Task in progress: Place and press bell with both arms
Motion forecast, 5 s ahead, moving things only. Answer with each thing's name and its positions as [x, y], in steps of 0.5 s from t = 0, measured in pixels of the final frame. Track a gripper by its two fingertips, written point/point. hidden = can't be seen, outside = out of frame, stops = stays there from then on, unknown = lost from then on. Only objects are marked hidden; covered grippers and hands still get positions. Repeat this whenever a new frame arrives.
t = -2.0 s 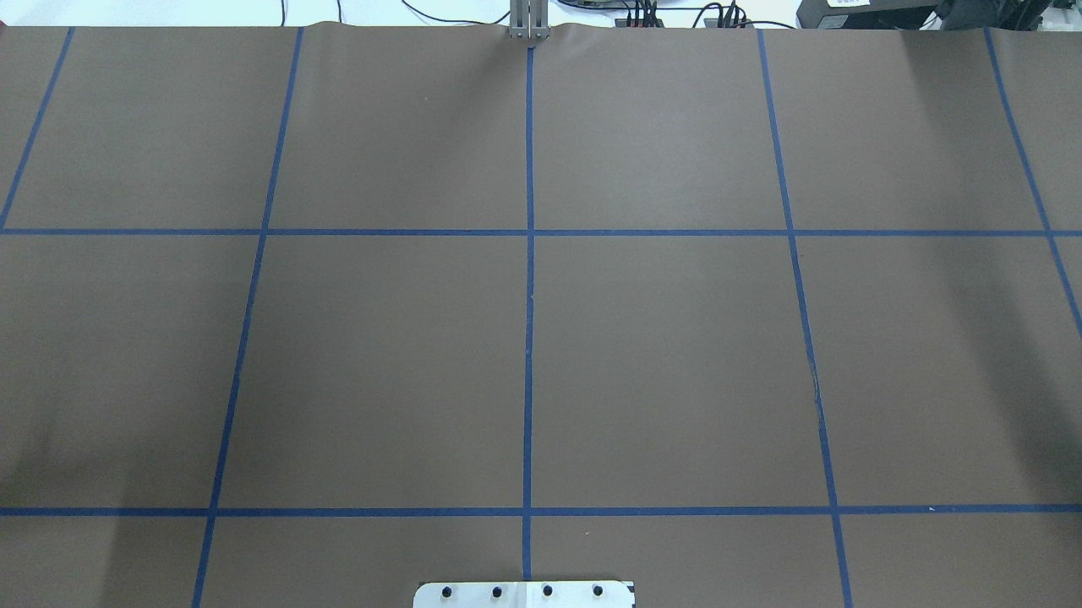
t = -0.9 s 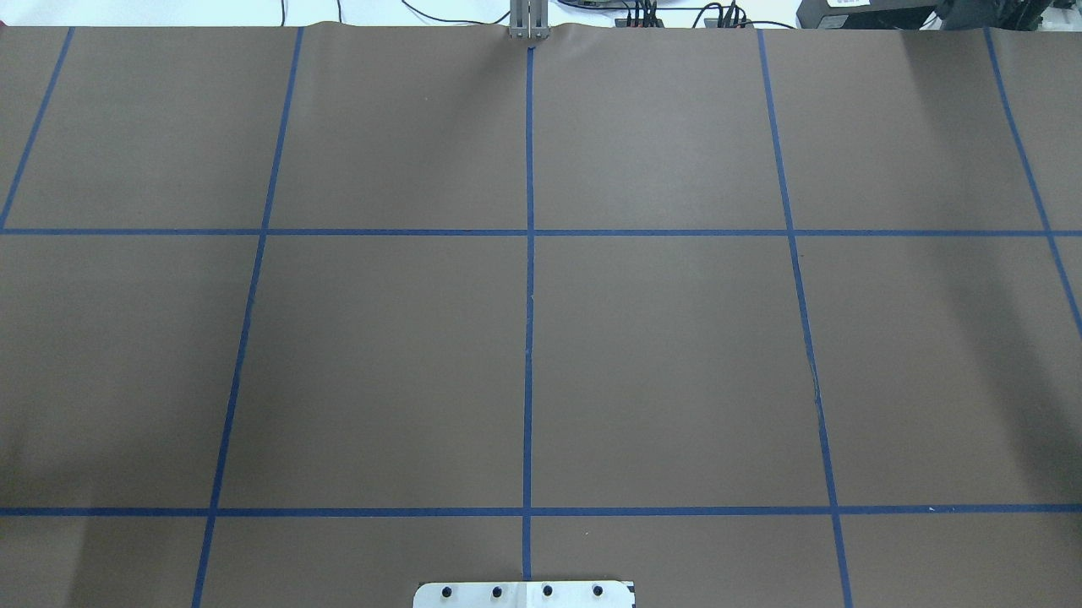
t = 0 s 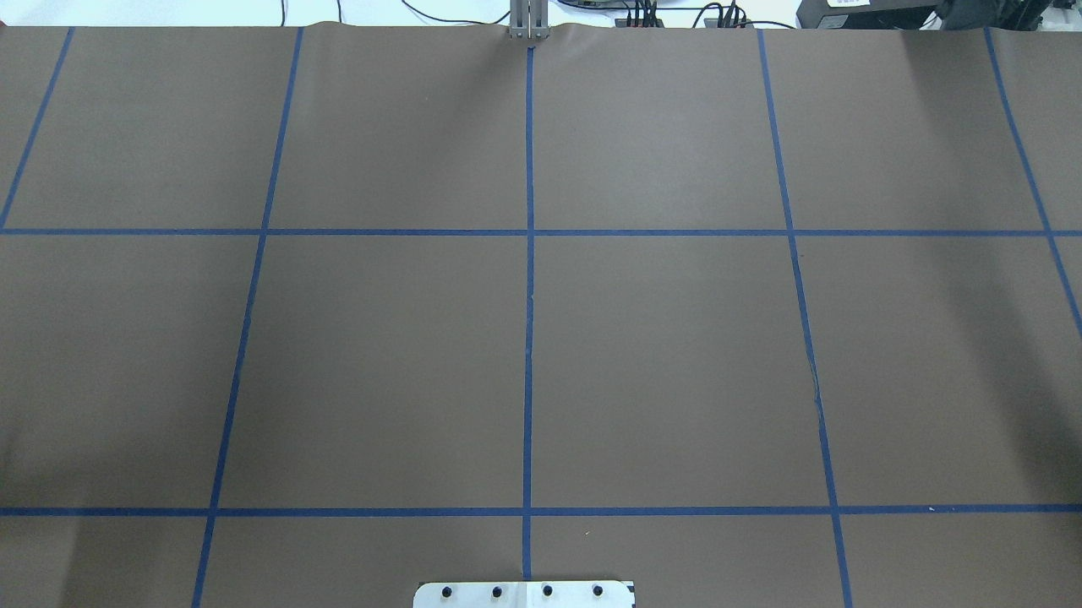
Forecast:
light blue bell: hidden hidden hidden hidden hidden hidden [288, 198] [443, 223] [542, 256] stops
robot's left gripper: outside outside outside outside outside [60, 241]/[126, 222] [272, 184]/[330, 185] [424, 214]/[472, 223] [526, 243]/[568, 255] stops

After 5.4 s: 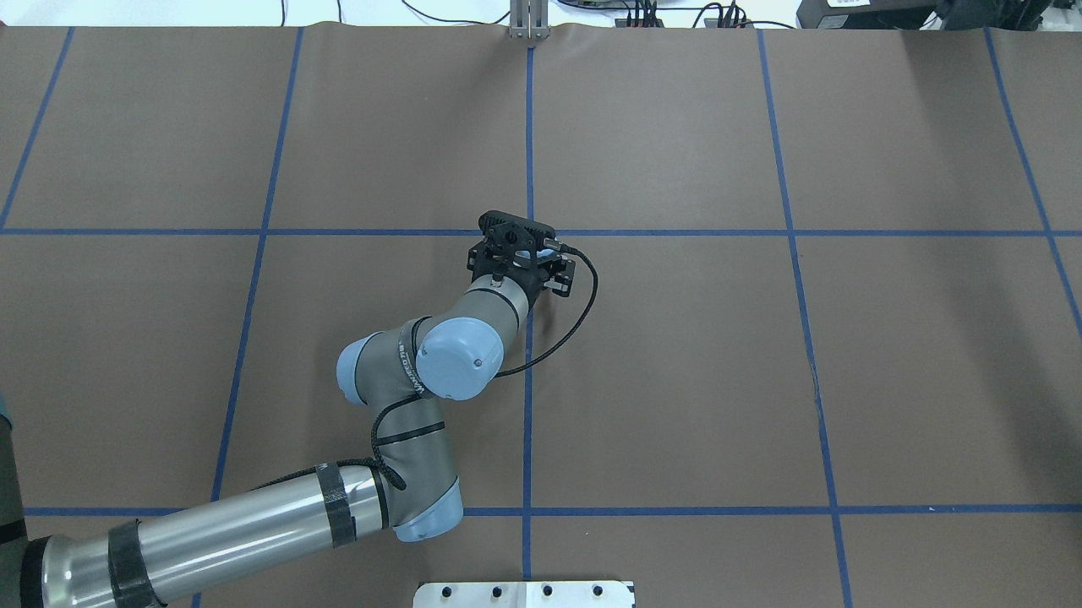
robot's left gripper: [518, 240]/[558, 252] [513, 239]/[563, 253] [498, 199]/[556, 212] [411, 131]/[471, 143] [262, 116]/[322, 133] [163, 149]/[224, 169] [115, 160]/[177, 183] [105, 164]/[167, 187] stops
robot's right gripper: outside outside outside [992, 149]/[1056, 147] [776, 148]/[843, 150] [653, 192]/[669, 194] [571, 218]/[571, 218] [532, 228]/[532, 228] [530, 237]/[530, 237] [534, 246]/[534, 246] [537, 253]/[537, 253]

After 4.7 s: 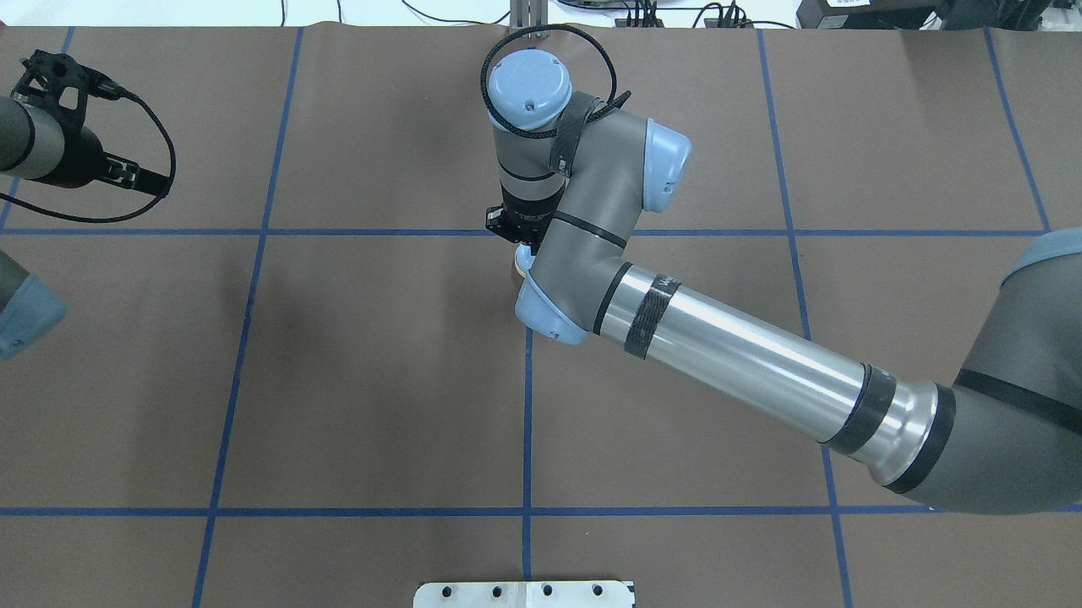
robot's left gripper: [105, 164]/[167, 187] [104, 165]/[166, 188] [98, 170]/[159, 194] [31, 177]/[91, 202] outside outside outside outside outside outside outside
robot's right gripper: [536, 251]/[536, 251] [534, 253]/[534, 253] [529, 227]/[535, 227] [623, 207]/[673, 207] [752, 197]/[816, 190] [910, 205]/[971, 193] outside outside outside outside outside

